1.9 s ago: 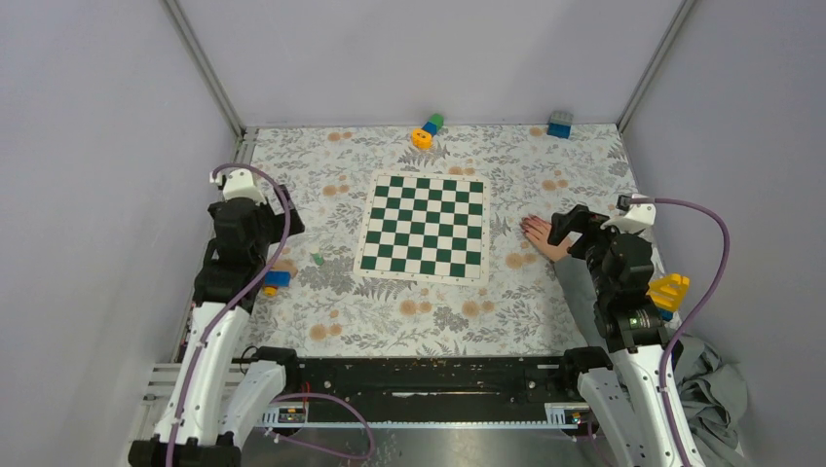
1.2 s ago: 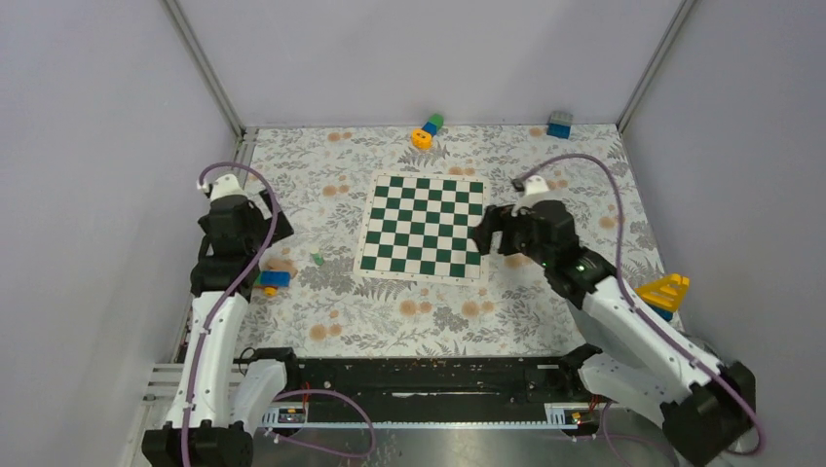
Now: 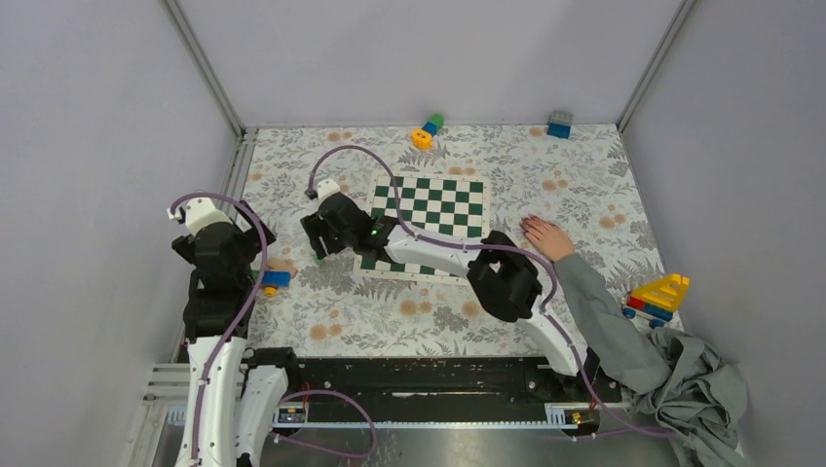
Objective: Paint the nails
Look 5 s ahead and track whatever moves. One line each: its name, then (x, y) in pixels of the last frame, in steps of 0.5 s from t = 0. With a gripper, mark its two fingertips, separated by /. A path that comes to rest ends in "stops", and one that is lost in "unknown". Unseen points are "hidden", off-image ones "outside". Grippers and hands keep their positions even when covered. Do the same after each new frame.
green nail polish bottle with white cap: (318, 258) hidden hidden hidden hidden hidden (433, 226) (425, 233) (408, 238) (401, 236) (400, 236)
robot's left gripper: (216, 245)/(255, 221) (216, 245)/(255, 221) (216, 244)/(255, 221) (216, 244)/(255, 220) (223, 241)/(262, 220) (295, 218)/(332, 218) (381, 194)/(410, 223) (395, 223)/(418, 262) (395, 222)/(416, 253) (396, 224)/(414, 246) (400, 229)/(410, 241)
robot's right gripper: (313, 245)/(335, 232) (308, 253)/(326, 239) (308, 253)/(323, 242) (313, 253)/(320, 247) (333, 256)/(341, 251) (413, 210)/(422, 207) (436, 213)/(445, 211) (423, 222)/(432, 220) (403, 229)/(411, 227) (397, 224)/(405, 222) (393, 226)/(401, 224)

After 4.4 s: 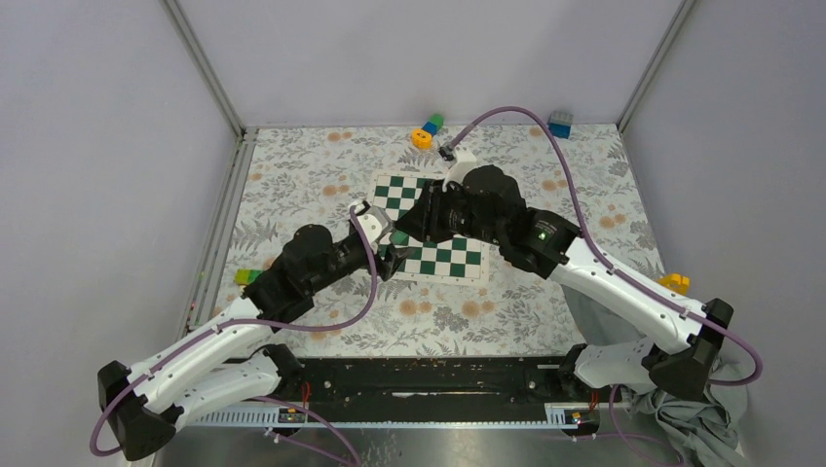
green nail polish bottle with white cap: (401, 236) (400, 236) (399, 236) (401, 235) (405, 236) (404, 237) (403, 237) (403, 238) (406, 241) (408, 258) (411, 260)
robot's left gripper: (396, 223)/(414, 247) (400, 228)/(411, 242) (404, 234)/(410, 241) (409, 236)/(415, 243) (415, 240)/(420, 248) (416, 240)/(421, 247) (415, 238)/(421, 247) (416, 238)/(421, 246) (418, 240)/(423, 247) (428, 263)/(429, 273) (429, 277)/(428, 288)
robot's right gripper: (398, 223)/(406, 222) (394, 226)/(402, 224) (391, 225)/(402, 223) (403, 224)/(422, 218) (402, 221)/(416, 216) (406, 223)/(408, 222) (401, 226)/(408, 224) (402, 225)/(408, 223) (404, 228)/(410, 225) (406, 250)/(409, 243) (403, 278)/(406, 245)

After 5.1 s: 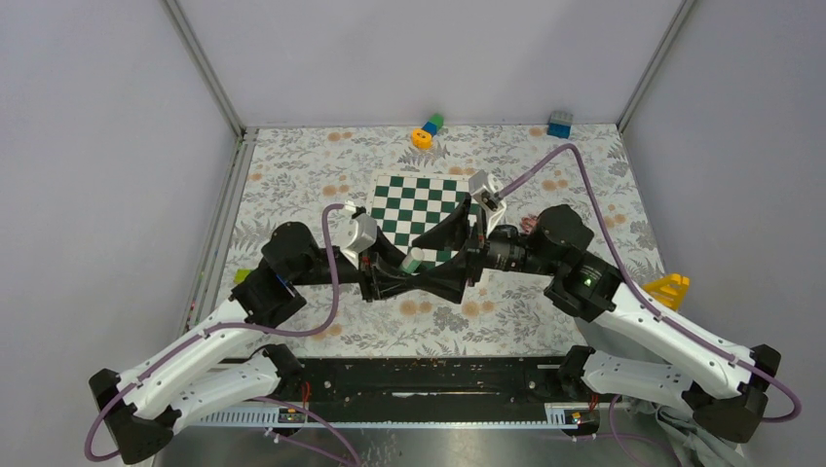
green nail polish bottle with white cap: (412, 261) (403, 247) (405, 244) (404, 245) (406, 249) (413, 273) (418, 284) (421, 281) (412, 252) (402, 234) hidden
robot's left gripper: (428, 271)/(428, 281) (412, 248)/(417, 257) (411, 245)/(416, 254) (412, 246)/(417, 255) (412, 249)/(418, 258) (427, 278)/(428, 288) (433, 297)/(432, 308) (436, 298)/(435, 308) (418, 249)/(423, 258) (403, 233)/(410, 241) (401, 234)/(408, 242)
robot's right gripper: (408, 278)/(412, 242) (423, 249)/(438, 228) (411, 245)/(423, 238) (404, 241)/(411, 238) (406, 242)/(412, 239) (414, 272)/(417, 264) (422, 289)/(422, 279) (425, 282)/(432, 249) (435, 244)/(454, 225) (415, 238)/(430, 232) (403, 226)/(415, 224)

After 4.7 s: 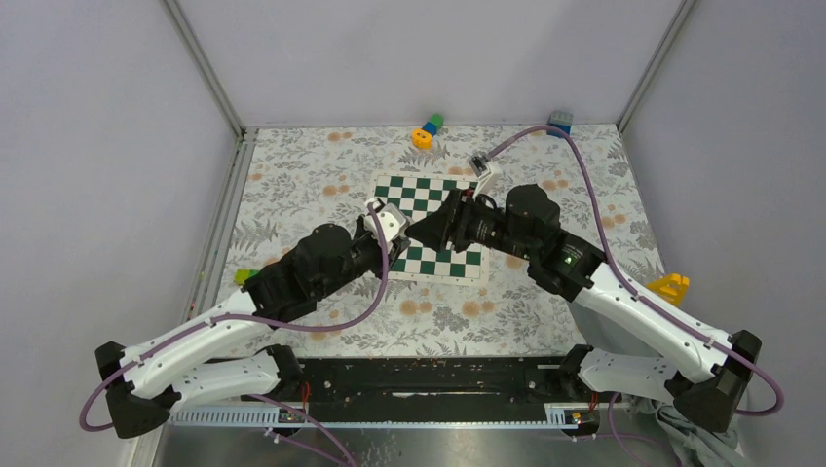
green nail polish bottle with white cap: (401, 236) hidden hidden hidden (403, 237) (407, 252) (413, 270) (413, 265) (411, 244) (403, 229) (400, 224)
robot's left gripper: (402, 233)/(409, 241) (401, 235)/(408, 242) (402, 235)/(409, 243) (402, 235)/(409, 243) (403, 237)/(410, 245) (417, 253)/(421, 263) (428, 281)/(429, 291) (431, 280)/(431, 290) (421, 250)/(425, 260) (405, 233)/(411, 241) (403, 232)/(410, 240)
robot's right gripper: (406, 229)/(420, 225) (402, 226)/(414, 225) (400, 225)/(410, 224) (398, 224)/(407, 223) (400, 225)/(406, 224) (406, 241)/(411, 236) (415, 267)/(416, 259) (413, 267)/(419, 242) (424, 237)/(444, 214) (417, 219)/(434, 216) (405, 215)/(418, 216)

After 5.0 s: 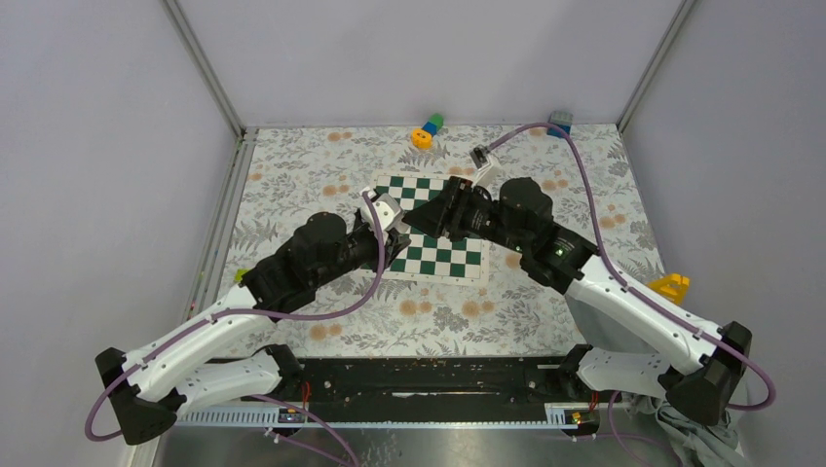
green nail polish bottle with white cap: (400, 224) hidden (399, 239) (403, 247) (405, 261) (408, 266) (413, 263) (411, 255) (409, 248) stops
robot's left gripper: (403, 232)/(410, 240) (403, 232)/(410, 239) (405, 233)/(411, 241) (420, 254)/(422, 264) (426, 283)/(424, 294) (427, 287)/(424, 297) (428, 281)/(427, 292) (427, 279)/(426, 290) (420, 257)/(423, 266) (414, 249)/(418, 257) (413, 249)/(418, 257)
robot's right gripper: (403, 216)/(416, 217) (396, 222)/(409, 222) (399, 223)/(404, 223) (403, 243)/(406, 238) (404, 268)/(403, 260) (405, 270)/(404, 262) (413, 268)/(413, 259) (418, 274)/(420, 247) (419, 243)/(433, 223) (407, 237)/(421, 228) (400, 235)/(410, 229)

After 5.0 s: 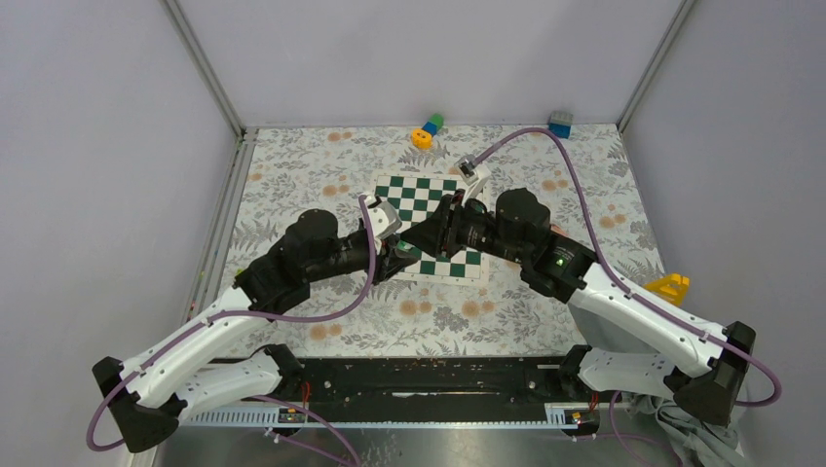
green nail polish bottle with white cap: (404, 245) (404, 250) (410, 273) (413, 275) (411, 245) (406, 238) (404, 241) (403, 244) (403, 244) (407, 254) (412, 266)
robot's left gripper: (413, 249)/(418, 257) (416, 256)/(420, 266) (426, 287)/(425, 297) (427, 289)/(425, 300) (419, 254)/(422, 264) (410, 244)/(416, 252) (411, 245)/(416, 253) (412, 246)/(417, 254) (412, 246)/(417, 255) (418, 261)/(421, 271) (429, 283)/(428, 294)
robot's right gripper: (401, 234)/(408, 230) (403, 241)/(408, 236) (410, 271)/(410, 262) (414, 277)/(418, 243) (420, 252)/(435, 228) (409, 244)/(423, 232) (403, 238)/(414, 230) (400, 235)/(410, 228) (402, 233)/(407, 229) (404, 248)/(407, 241) (412, 270)/(413, 259)

